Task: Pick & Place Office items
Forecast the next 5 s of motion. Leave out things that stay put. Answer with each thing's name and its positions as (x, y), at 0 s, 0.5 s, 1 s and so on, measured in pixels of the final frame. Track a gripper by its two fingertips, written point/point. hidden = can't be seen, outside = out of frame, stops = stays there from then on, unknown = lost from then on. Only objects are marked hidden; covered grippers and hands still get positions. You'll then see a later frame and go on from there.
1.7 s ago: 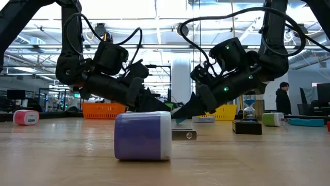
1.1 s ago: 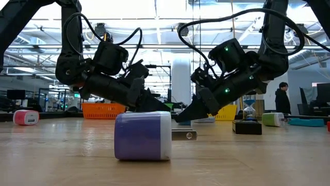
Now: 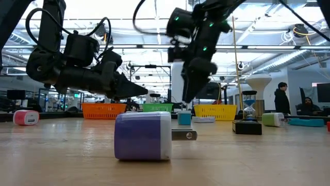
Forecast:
teal USB charger: (185, 118) (185, 118) (185, 118) (187, 117) (195, 108) (214, 90) hidden hidden hidden hidden hidden
robot's right gripper: (186, 103)/(184, 101) (185, 109)/(182, 107) (185, 112)/(182, 110) (186, 122)/(184, 120) (186, 105)/(186, 104) (209, 90)/(212, 90) (215, 105)/(219, 104) (216, 109)/(220, 108) (215, 108)/(220, 107) (209, 96)/(210, 95) (208, 107)/(209, 107)

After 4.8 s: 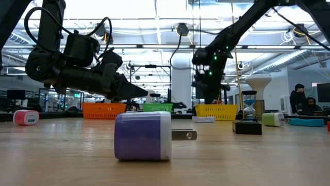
robot's left gripper: (148, 93)/(148, 93) (148, 94)/(148, 94) (148, 94)/(148, 94) (148, 94)/(148, 94) (148, 94)/(148, 94) (148, 94)/(148, 94) (148, 94)/(148, 94) (148, 95)/(148, 95) (147, 96)/(148, 95) (155, 96)/(155, 96) (158, 94)/(158, 93)
robot's right gripper: (206, 104)/(206, 104) (213, 107)/(213, 107) (216, 107)/(217, 107) (217, 101)/(217, 101) (225, 104)/(226, 104) (224, 106)/(225, 105) (227, 110)/(227, 110) (225, 109)/(225, 108) (217, 88)/(217, 88) (222, 84)/(223, 84) (215, 101)/(213, 99)

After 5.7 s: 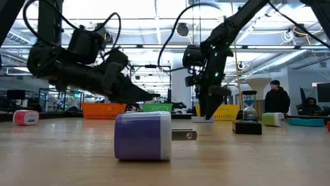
pale lavender eraser: (203, 119) (199, 119) (196, 119) (197, 119) (187, 112) (166, 98) hidden hidden hidden hidden hidden
robot's left gripper: (152, 97)/(152, 97) (128, 89)/(128, 89) (122, 95)/(122, 95) (122, 94)/(122, 94) (121, 96)/(121, 95) (118, 100)/(118, 100) (118, 100)/(118, 100) (119, 99)/(119, 99) (133, 99)/(133, 98) (145, 109)/(147, 107) (140, 114)/(145, 114)
robot's right gripper: (208, 118)/(203, 115) (209, 122)/(206, 121) (202, 112)/(206, 112) (197, 119)/(203, 118) (195, 120)/(200, 119) (154, 97)/(157, 97) (141, 121)/(142, 120) (140, 106)/(142, 105) (165, 86)/(165, 86) (181, 79)/(181, 79) (182, 80)/(182, 80)

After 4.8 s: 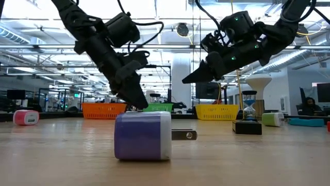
robot's left gripper: (143, 110)/(147, 108) (141, 116)/(144, 116) (140, 123)/(142, 124) (127, 102)/(131, 101) (103, 88)/(110, 87) (106, 105)/(113, 104) (105, 114)/(112, 113) (103, 114)/(110, 113) (102, 109)/(112, 109) (114, 92)/(119, 92) (135, 73)/(136, 73)

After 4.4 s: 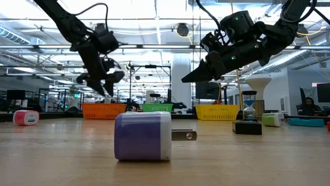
pink USB charger: (26, 117) (26, 117) (26, 117) (26, 117) (26, 117) (25, 117) (23, 117) (20, 117) (18, 117) (31, 113) (63, 103)
robot's left gripper: (107, 96)/(114, 96) (135, 76)/(135, 76) (138, 70)/(138, 69) (145, 70)/(145, 70) (144, 62)/(144, 62) (115, 90)/(114, 88) (59, 111)/(62, 107) (15, 109)/(26, 112) (9, 103)/(18, 110) (4, 111)/(11, 118) (9, 113)/(14, 117)

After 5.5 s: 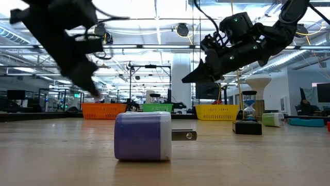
pink USB charger: (95, 94) (125, 94) (144, 93) (146, 91) (147, 90) (151, 92) (168, 103) (182, 112) (187, 116) stops
robot's left gripper: (97, 91)/(101, 95) (139, 89)/(142, 97) (145, 86)/(148, 95) (146, 85)/(149, 94) (148, 81)/(151, 90) (146, 75)/(151, 88) (130, 76)/(136, 80) (130, 79)/(132, 79) (131, 79)/(131, 79) (119, 79)/(119, 79) (114, 83)/(114, 83)
robot's right gripper: (182, 80)/(182, 80) (183, 81)/(183, 81) (167, 81)/(173, 89) (145, 85)/(154, 94) (144, 85)/(151, 91) (145, 86)/(150, 90) (166, 104)/(171, 106) (178, 111)/(183, 112) (181, 114)/(187, 114) (183, 115)/(190, 114) (208, 89)/(210, 90)

